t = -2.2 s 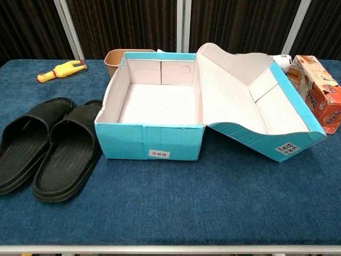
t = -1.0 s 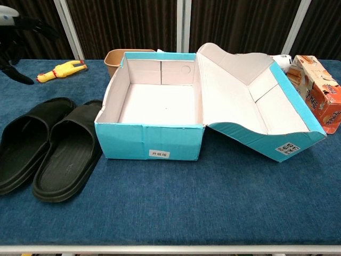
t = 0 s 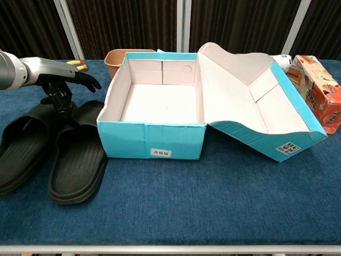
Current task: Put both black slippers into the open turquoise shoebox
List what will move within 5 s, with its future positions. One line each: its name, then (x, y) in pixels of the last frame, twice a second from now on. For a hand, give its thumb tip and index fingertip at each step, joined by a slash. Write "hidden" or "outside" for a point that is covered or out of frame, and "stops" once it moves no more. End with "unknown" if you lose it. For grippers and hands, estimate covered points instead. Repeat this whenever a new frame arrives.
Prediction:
black slipper: (80, 151) (80, 152) (80, 153) (78, 145) (59, 119) (84, 80) (131, 57) (171, 65) (178, 83) (182, 101) (180, 108)
five-fingered robot hand: (79, 127)/(101, 89) (78, 127)/(102, 88) (82, 127)/(105, 99) (82, 118)/(95, 105) (59, 93)/(66, 78) (81, 54)/(85, 39) (126, 32)/(127, 18) (164, 43)/(163, 29) (170, 63)/(167, 47) (173, 84)/(172, 68) (171, 94)/(171, 70)

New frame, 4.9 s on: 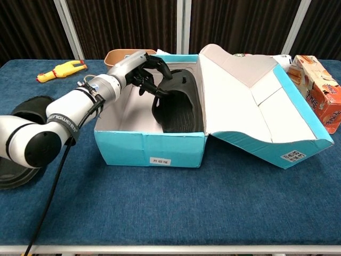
black slipper: (180, 108) (176, 106) (169, 107) (165, 114) stops
black slipper: (23, 141) (23, 141) (23, 141) (23, 141) (23, 141) (23, 142) (26, 114) (84, 46) (144, 70) (144, 88) (141, 97)
five-fingered robot hand: (169, 95)/(171, 78) (169, 87)/(168, 42) (139, 75)/(141, 22) (95, 62)/(102, 6) (21, 121)/(39, 79) (19, 127)/(36, 100) (13, 87)/(25, 73) (70, 21)/(67, 5) (132, 47)/(137, 26) (133, 71)/(140, 48) (129, 85)/(137, 63)

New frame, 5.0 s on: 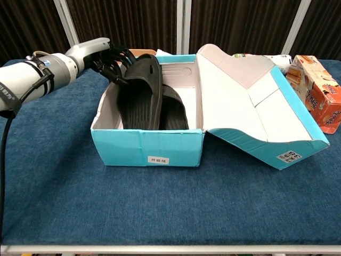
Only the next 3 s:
black slipper: (141, 97) (136, 100) (137, 98) (137, 98) (135, 100) (136, 106) (136, 106)
turquoise shoebox: (201, 109) (199, 107) (201, 108) (201, 108) (200, 108) (199, 102) (199, 102)
five-fingered robot hand: (129, 85)/(137, 63) (133, 94)/(135, 68) (118, 96)/(137, 52) (160, 43)/(155, 51) (163, 64)/(152, 65) (157, 52)/(148, 64) outside

